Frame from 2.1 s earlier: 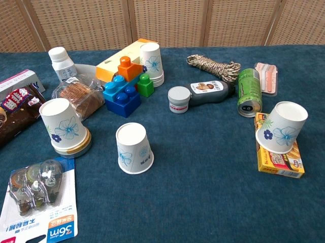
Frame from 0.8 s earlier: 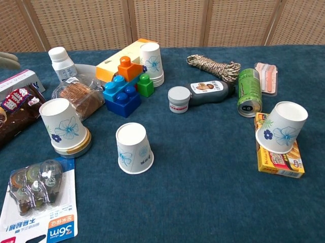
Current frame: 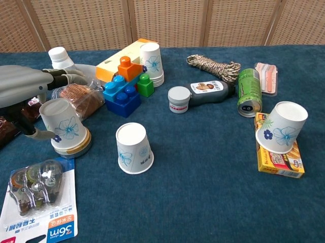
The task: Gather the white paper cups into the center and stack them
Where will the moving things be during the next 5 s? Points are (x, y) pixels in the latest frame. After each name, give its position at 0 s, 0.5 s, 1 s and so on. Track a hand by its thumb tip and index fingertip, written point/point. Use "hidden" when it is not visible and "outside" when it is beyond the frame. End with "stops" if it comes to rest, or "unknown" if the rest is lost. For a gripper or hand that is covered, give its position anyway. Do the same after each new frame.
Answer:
white paper cup with blue flowers: (63, 125) (64, 124) (82, 104) (119, 100) (135, 110) (136, 113) (133, 118) stops
left robot hand: (53, 135)/(86, 83) (60, 131)/(82, 96) (78, 111)/(96, 76) (116, 108)/(136, 73) (133, 120)/(151, 84) (135, 123)/(152, 87) (136, 126)/(158, 79) (129, 118)/(152, 67) (115, 99)/(138, 43) (96, 88)/(120, 30) (30, 75)/(59, 6)

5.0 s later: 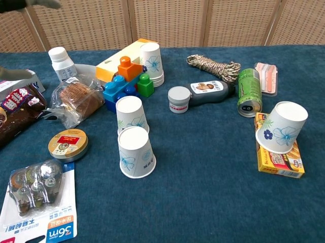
white paper cup with blue flowers: (281, 128) (281, 128) (281, 128) (281, 128) (281, 128) (281, 128) (275, 124) (259, 115) (205, 98) (163, 96) (140, 98)
right robot hand: outside outside outside outside (315, 129)/(298, 71) (293, 138)/(271, 86) (281, 125)/(266, 97) (266, 112)/(252, 87) (207, 95)/(193, 71) (159, 93)/(147, 70) (132, 96)/(123, 72)

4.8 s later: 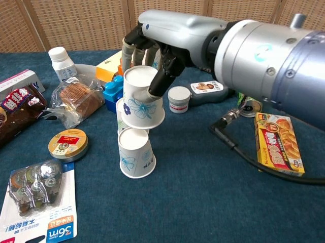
white paper cup with blue flowers: (143, 98) (137, 97) (136, 98) (136, 100) (132, 102) (134, 105) stops
right robot hand: (135, 96)/(125, 72) (127, 96)/(119, 72) (125, 96)/(118, 73) (125, 99)/(117, 75) (120, 101)/(113, 77) (122, 107)/(105, 55) (116, 97)/(94, 29) (134, 34)/(116, 5) (241, 9)/(223, 0) outside outside

